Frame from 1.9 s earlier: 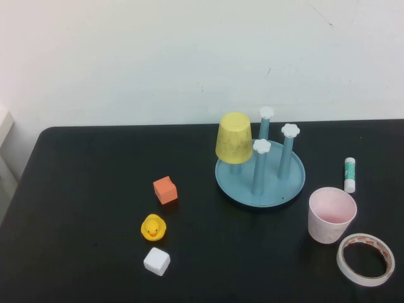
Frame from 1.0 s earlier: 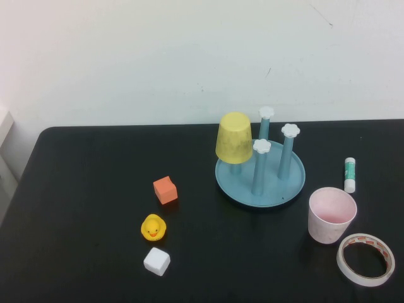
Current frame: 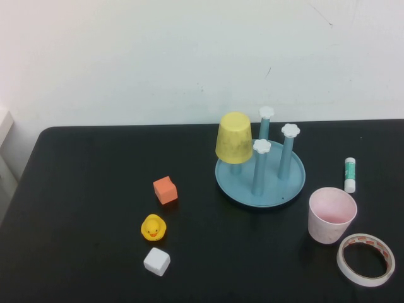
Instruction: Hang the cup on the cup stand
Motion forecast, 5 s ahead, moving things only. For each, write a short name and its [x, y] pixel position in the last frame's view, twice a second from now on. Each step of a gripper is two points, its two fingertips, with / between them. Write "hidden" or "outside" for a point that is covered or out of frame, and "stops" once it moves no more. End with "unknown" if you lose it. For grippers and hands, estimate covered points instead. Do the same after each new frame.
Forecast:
pink plastic cup: [331, 215] [331, 215] [331, 215] [331, 215] [331, 215] [332, 207] [205, 161] [84, 188] [28, 232] [15, 243] [0, 202]
robot's left gripper: outside outside outside outside outside outside [23, 243]/outside [28, 246]/outside [15, 239]/outside [5, 235]/outside outside
robot's right gripper: outside outside outside [369, 201]/[390, 191] [339, 218]/[358, 211] [348, 203]/[349, 203] [266, 109]/[267, 109] [101, 176]/[103, 175] [32, 230]/[33, 229] [21, 275]/[44, 244] outside/[218, 293]

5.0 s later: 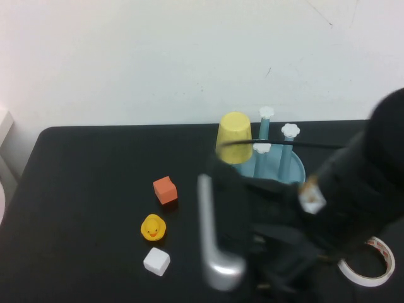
pink plastic cup: [0, 202] [64, 187] [148, 66] [209, 68] [269, 70] [288, 88] [245, 77] [231, 68] [243, 85] [255, 112] [266, 130]
robot's left gripper: outside [43, 142]/[95, 194] [143, 41]/[174, 75] [256, 30]/[279, 57] [270, 46]/[294, 68] [281, 76]/[300, 100] [252, 67]/[262, 90] [229, 55]/[249, 76] [252, 65]/[267, 85] [258, 98]/[268, 118] [272, 117]/[281, 140]
robot's right gripper: outside/[218, 293] [368, 249]/[368, 248] [396, 241]/[396, 240] stops

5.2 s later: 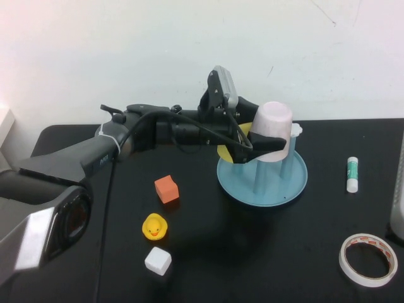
pink plastic cup: [271, 131] [268, 157] [263, 164] stops
robot's left gripper: [273, 118]/[282, 141] [267, 127]/[279, 150] [249, 82]/[255, 91] outside outside outside [7, 280]/[8, 280] outside outside outside outside

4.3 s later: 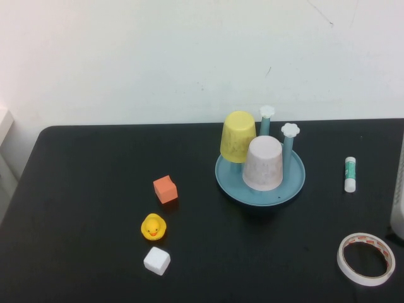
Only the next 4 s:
robot's right gripper: [396, 240]/[396, 240] [396, 240]/[396, 240] [396, 240]/[396, 240] [396, 240]/[396, 240] outside outside outside outside outside

